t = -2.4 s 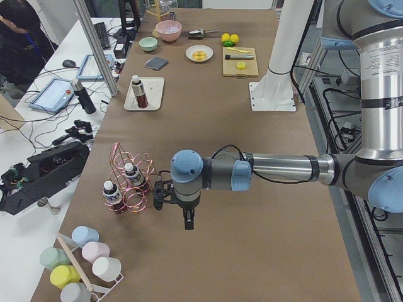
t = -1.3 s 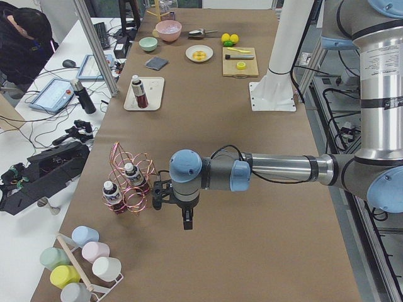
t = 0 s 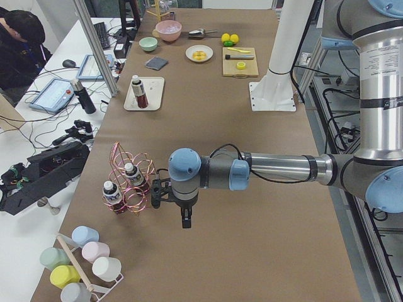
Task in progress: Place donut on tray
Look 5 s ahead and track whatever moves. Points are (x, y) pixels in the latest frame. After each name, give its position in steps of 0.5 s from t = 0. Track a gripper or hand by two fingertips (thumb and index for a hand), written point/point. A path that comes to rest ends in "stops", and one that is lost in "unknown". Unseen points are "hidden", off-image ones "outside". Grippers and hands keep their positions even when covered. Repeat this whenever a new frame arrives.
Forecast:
left gripper: outside outside outside outside (193, 22)/(194, 19) (195, 26)/(195, 23) (197, 35)/(197, 31) (199, 42)/(199, 38) (200, 48)/(200, 45) stops
right gripper: (186, 228)/(187, 216) (187, 228)/(187, 216) (188, 229)/(188, 217) (189, 229)/(189, 217) (190, 229)/(190, 217) (191, 230)/(191, 218) (191, 230)/(191, 218) stops
human hand: outside outside outside outside (13, 69)/(14, 71) (13, 70)/(14, 72) (13, 71)/(15, 73) (13, 70)/(16, 72) (14, 70)/(17, 72) (20, 70)/(23, 72) (26, 70)/(29, 72)

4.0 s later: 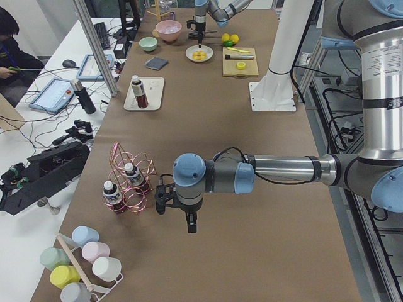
white round plate: (200, 53) (198, 55) (197, 56) (193, 56) (186, 54) (170, 62) (160, 69) (152, 75) (144, 81) (144, 86) (145, 87)
yellow donut: (199, 55) (198, 57) (197, 59) (193, 59) (185, 57) (170, 64) (159, 71) (152, 78) (144, 84) (143, 88) (143, 89)
left gripper: (200, 48)/(200, 45) (199, 49)/(199, 46) (197, 49)/(197, 47) (194, 49)/(194, 47) (187, 47)/(188, 46) (173, 54)/(174, 53) (164, 60)/(164, 59) (157, 66)/(158, 64) (149, 71)/(151, 69) (147, 74)/(151, 70) (146, 68)/(152, 64)
human hand: (14, 70)/(16, 72) (20, 70)/(23, 72) (26, 70)/(29, 72) (32, 70)/(34, 72) (39, 71)/(38, 74) (39, 72)/(37, 75) (37, 72)/(36, 74) (34, 71)/(35, 73) (31, 69)/(34, 71) (20, 70)/(22, 72) (16, 71)/(19, 73)

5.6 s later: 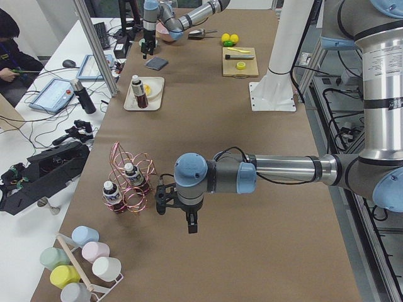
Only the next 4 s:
left gripper: (145, 59)/(151, 55) (158, 37)/(164, 34) (176, 23)/(180, 19) outside outside outside outside outside outside
human hand: (16, 72)/(18, 74) (16, 73)/(19, 75) (17, 73)/(20, 75) (23, 71)/(26, 73) (33, 68)/(35, 70) (43, 64)/(44, 67) (39, 56)/(41, 57) (33, 47)/(38, 47) (37, 47)/(42, 47)

